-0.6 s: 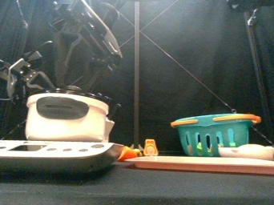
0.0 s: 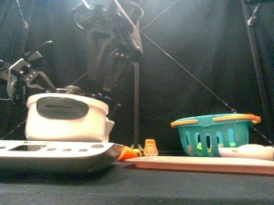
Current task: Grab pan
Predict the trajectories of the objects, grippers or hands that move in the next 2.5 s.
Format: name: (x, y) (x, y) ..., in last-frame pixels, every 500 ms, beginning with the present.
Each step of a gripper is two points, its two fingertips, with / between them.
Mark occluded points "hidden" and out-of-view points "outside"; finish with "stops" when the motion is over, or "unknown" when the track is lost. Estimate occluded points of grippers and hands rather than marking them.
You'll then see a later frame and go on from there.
small white frying pan: (247, 153) (247, 153) (247, 153) (247, 153) (247, 153) (242, 151)
right gripper: (92, 79)/(107, 90) (150, 103)/(162, 110) (192, 125)/(203, 129) (219, 146)/(227, 146) (227, 156)/(230, 154) (225, 154)/(227, 152)

